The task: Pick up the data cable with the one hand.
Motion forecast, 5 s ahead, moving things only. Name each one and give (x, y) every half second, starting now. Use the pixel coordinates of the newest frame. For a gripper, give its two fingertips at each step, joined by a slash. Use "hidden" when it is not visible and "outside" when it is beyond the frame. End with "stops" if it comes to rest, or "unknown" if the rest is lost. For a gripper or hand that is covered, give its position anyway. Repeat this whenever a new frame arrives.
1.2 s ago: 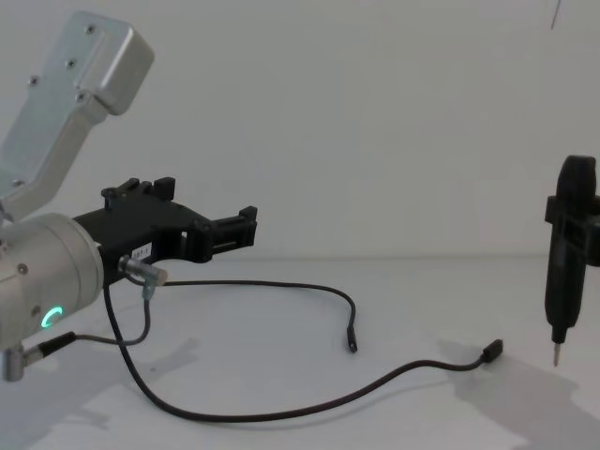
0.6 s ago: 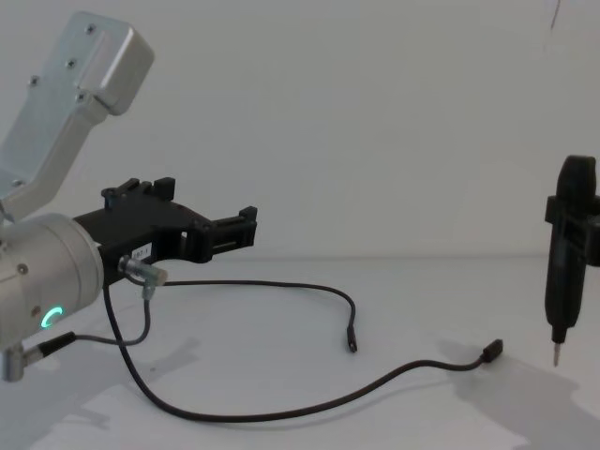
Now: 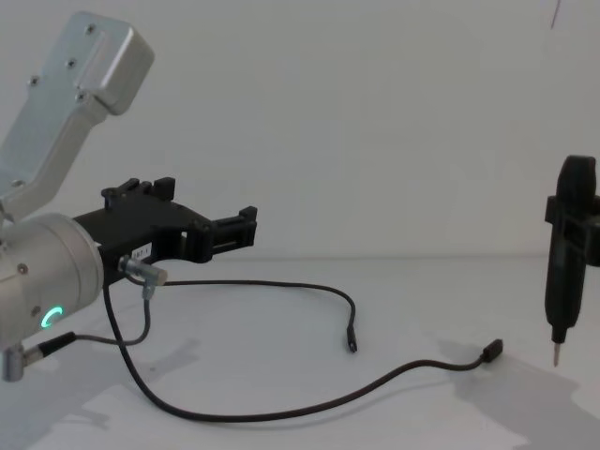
black data cable: (279, 356) (279, 356) (279, 356) (279, 356) (279, 356) (279, 356) (279, 356) (279, 356) (279, 354) (279, 344) (278, 333)
black electric screwdriver: (568, 253) (568, 253) (568, 253) (568, 253) (568, 253) (568, 253) (568, 253) (568, 253) (569, 242) (572, 186) (576, 131)
left gripper: (166, 186)/(249, 217) (180, 193)/(260, 227) (214, 215)/(287, 254) (267, 251)/(333, 290) (326, 293)/(388, 328) (386, 335)/(443, 367) (401, 345)/(441, 370) (416, 355)/(438, 373) (428, 358)/(435, 369) (425, 329)/(431, 340) (422, 301)/(428, 310)
right gripper: (551, 209)/(589, 240) (551, 209)/(589, 240) (551, 209)/(589, 240) (551, 209)/(589, 240) (551, 209)/(589, 240) (551, 209)/(589, 240) (551, 209)/(589, 240) (551, 209)/(589, 240) (553, 197)/(589, 227) (561, 139)/(592, 160) (569, 81)/(595, 94)

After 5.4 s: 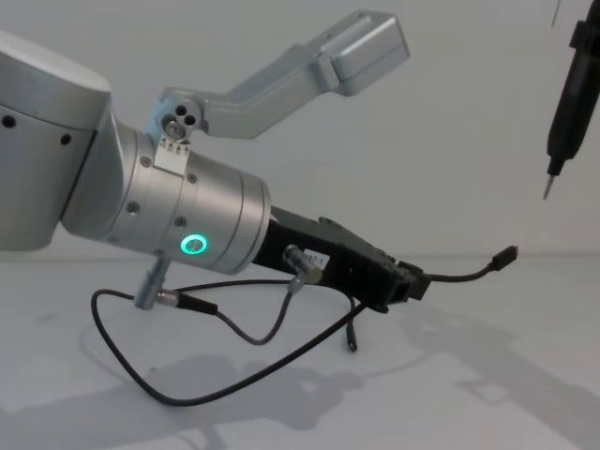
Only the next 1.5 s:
black electric screwdriver: (578, 86) (569, 104) (562, 119) (556, 126)
left gripper: (420, 278)/(425, 287) (418, 267)/(424, 277) stops
right gripper: (576, 35)/(597, 41) (564, 57)/(585, 63) (557, 71)/(578, 78) (549, 78)/(571, 84)

